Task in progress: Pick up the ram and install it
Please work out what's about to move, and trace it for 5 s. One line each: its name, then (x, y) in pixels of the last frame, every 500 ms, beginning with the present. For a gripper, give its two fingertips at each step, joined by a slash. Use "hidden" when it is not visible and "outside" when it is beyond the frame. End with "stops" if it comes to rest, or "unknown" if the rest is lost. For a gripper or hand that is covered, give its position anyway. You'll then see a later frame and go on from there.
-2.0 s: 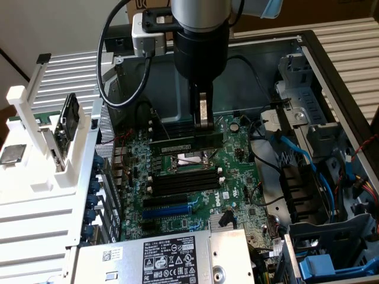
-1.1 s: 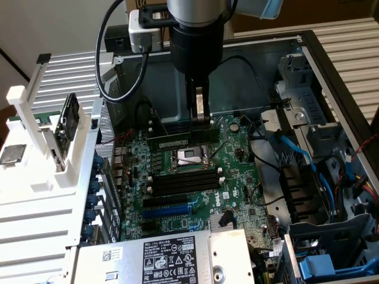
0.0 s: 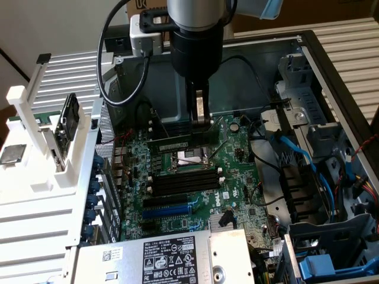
green RAM stick: (183, 142) (184, 147) (184, 149) (184, 151) (184, 154) (185, 158) (185, 161) (185, 163) (185, 165) (185, 168) (185, 170)
black robot gripper: (201, 137)/(200, 133) (201, 142)/(200, 138) (201, 144)/(200, 141) (201, 146)/(200, 143) (201, 149)/(200, 146) (201, 153)/(201, 149) (202, 156)/(201, 153) (202, 159)/(201, 156) (202, 161)/(201, 158) (202, 164)/(201, 160) (202, 167)/(201, 163)

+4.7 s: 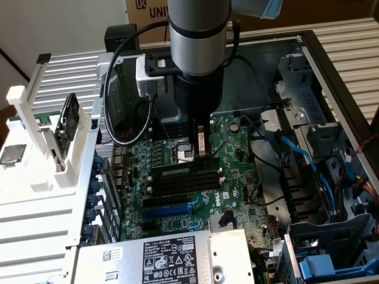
green RAM stick: (185, 169) (185, 171) (185, 173) (185, 174) stops
black robot gripper: (202, 165)/(201, 162) (202, 168)/(201, 164) (202, 169)/(201, 166) (202, 170)/(201, 167) (201, 172)/(201, 168) stops

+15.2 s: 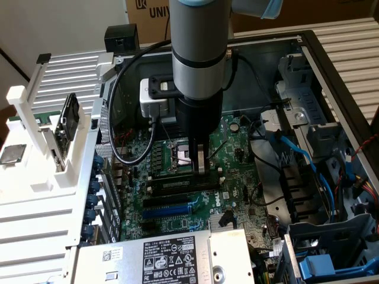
black robot gripper: (201, 180)/(201, 177) (201, 180)/(201, 177) (202, 183)/(201, 174) (202, 184)/(201, 174) (201, 183)/(200, 173) (200, 181)/(199, 170) (198, 178)/(197, 167) (197, 176)/(196, 165) stops

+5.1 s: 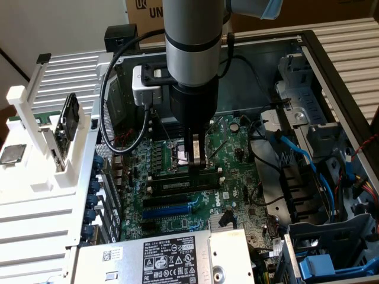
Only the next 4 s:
black robot gripper: (195, 175)/(194, 164) (194, 173)/(194, 168) (194, 173)/(193, 170) (194, 173)/(193, 170) (192, 173)/(192, 171) (191, 173)/(191, 171) (190, 173)/(189, 171) stops

